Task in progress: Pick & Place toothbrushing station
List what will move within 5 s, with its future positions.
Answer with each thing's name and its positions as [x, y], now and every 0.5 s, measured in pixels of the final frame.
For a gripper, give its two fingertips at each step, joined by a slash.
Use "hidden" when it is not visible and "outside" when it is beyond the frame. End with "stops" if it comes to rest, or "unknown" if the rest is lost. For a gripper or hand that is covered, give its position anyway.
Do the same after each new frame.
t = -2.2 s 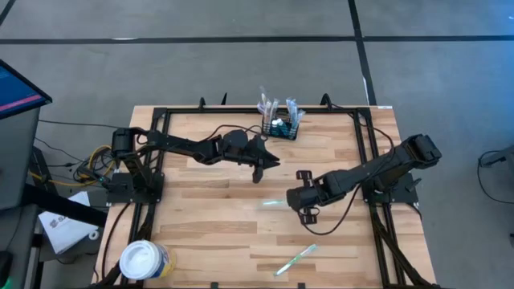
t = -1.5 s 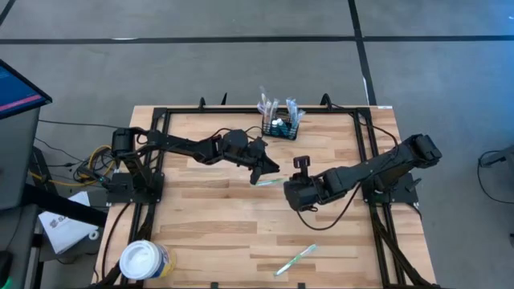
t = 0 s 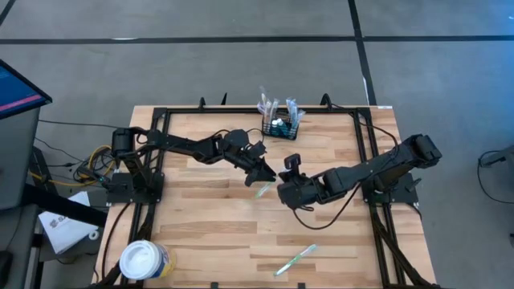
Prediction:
wrapped green toothbrush: [270, 184] [265, 184] [266, 181] [268, 174] [270, 168] [272, 161] [276, 157] [279, 152] stops
robot's left gripper: [276, 176]/[275, 181] [276, 176]/[275, 180] [276, 177]/[276, 178] [276, 176]/[276, 176] [277, 168]/[277, 168] [279, 157]/[279, 158] [283, 149]/[283, 149] stops
robot's right gripper: [280, 174]/[280, 174] [277, 174]/[277, 174] [277, 175]/[277, 175] [277, 176]/[277, 176] [279, 181]/[278, 179] [289, 181]/[288, 175] [292, 175]/[293, 170] [289, 167]/[290, 162] [285, 159]/[285, 154] [281, 159]/[281, 154] [278, 156]/[278, 150]

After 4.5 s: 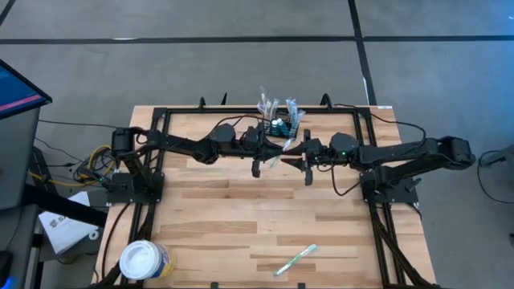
wrapped green toothbrush: [281, 153] [281, 153] [280, 153] [281, 153] [284, 147] [289, 140] [294, 129] [297, 121] [302, 113] [298, 112] [296, 114]
robot's right gripper: [281, 159]/[281, 154] [278, 156]/[278, 150] [278, 153]/[278, 152] [278, 153]/[278, 153] [280, 148]/[280, 147] [287, 140]/[287, 140] [292, 128]/[292, 128] [297, 120]/[297, 120] [301, 111]/[301, 111] [296, 111]/[296, 110] [295, 113]/[295, 112]

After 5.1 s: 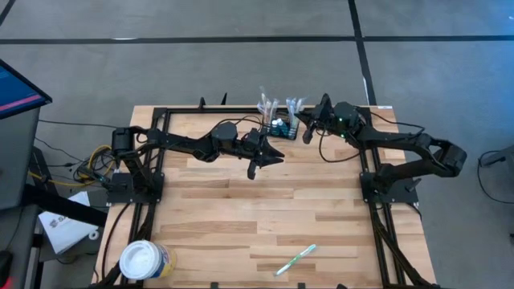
robot's right gripper: [295, 113]/[295, 113] [295, 116]/[296, 114] [295, 117]/[296, 115] [296, 121]/[299, 114] [298, 117]/[300, 113] [298, 118]/[298, 118] [294, 124]/[294, 124] [294, 126]/[294, 126] [296, 129]/[298, 125] [299, 136]/[301, 130] [299, 166]/[299, 160]

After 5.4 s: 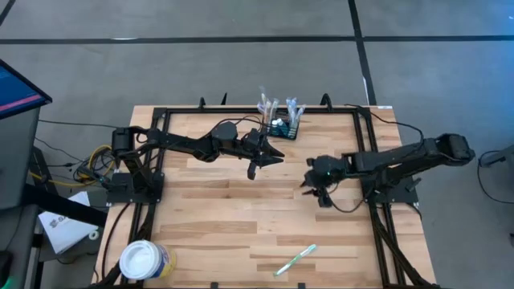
wrapped green toothbrush: [296, 260] [296, 260] [296, 260] [296, 260] [296, 260] [296, 260] [296, 260] [296, 259] [296, 257] [292, 236] [286, 215]
robot's right gripper: [302, 193]/[300, 187] [308, 216]/[305, 209] [310, 238]/[306, 231] [309, 253]/[305, 246] [310, 256]/[306, 251] [309, 255]/[307, 251] [309, 255]/[307, 251] [309, 253]/[307, 249] [309, 249]/[309, 249] [304, 230]/[304, 230] [296, 206]/[296, 206]

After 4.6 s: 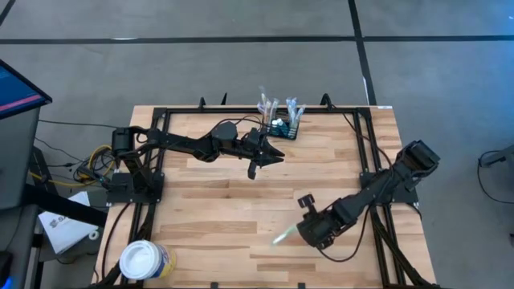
wrapped green toothbrush: [291, 230] [284, 211] [280, 195] [277, 185] [276, 183] [277, 184] [277, 183] [278, 182] [277, 176] [277, 170] [277, 170]
robot's left gripper: [284, 156]/[284, 160] [285, 158]/[284, 161] [283, 164]/[282, 167] [280, 173]/[278, 175] [278, 175]/[277, 177] [278, 178]/[277, 180] [278, 177]/[277, 180] [280, 175]/[278, 179] [282, 168]/[279, 177] [281, 170]/[279, 176] [281, 172]/[281, 172]
robot's right gripper: [304, 223]/[304, 223] [293, 203]/[293, 203] [288, 189]/[288, 189] [285, 179]/[285, 179] [285, 175]/[285, 175] [285, 167]/[285, 167] [286, 168]/[286, 168] [286, 167]/[286, 167] stops

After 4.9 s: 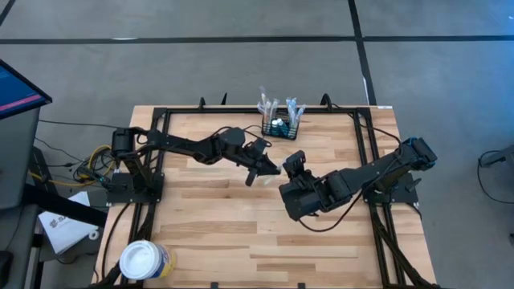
wrapped green toothbrush: [276, 171] [279, 165] [282, 159] [284, 161] [284, 160] stops
robot's left gripper: [280, 173]/[280, 173] [282, 166]/[282, 167] [284, 161]/[284, 162] [286, 162]/[286, 162] [286, 161]/[286, 162] [286, 161]/[286, 162] [286, 160]/[286, 161] stops
robot's right gripper: [284, 164]/[284, 164] [284, 172]/[284, 169] [293, 175]/[293, 170] [295, 168]/[295, 164] [290, 163]/[290, 158] [290, 157]/[290, 153] [291, 155]/[290, 151] [291, 157]/[290, 152] [292, 158]/[290, 150] [284, 158]/[282, 150] [285, 156]/[284, 150]

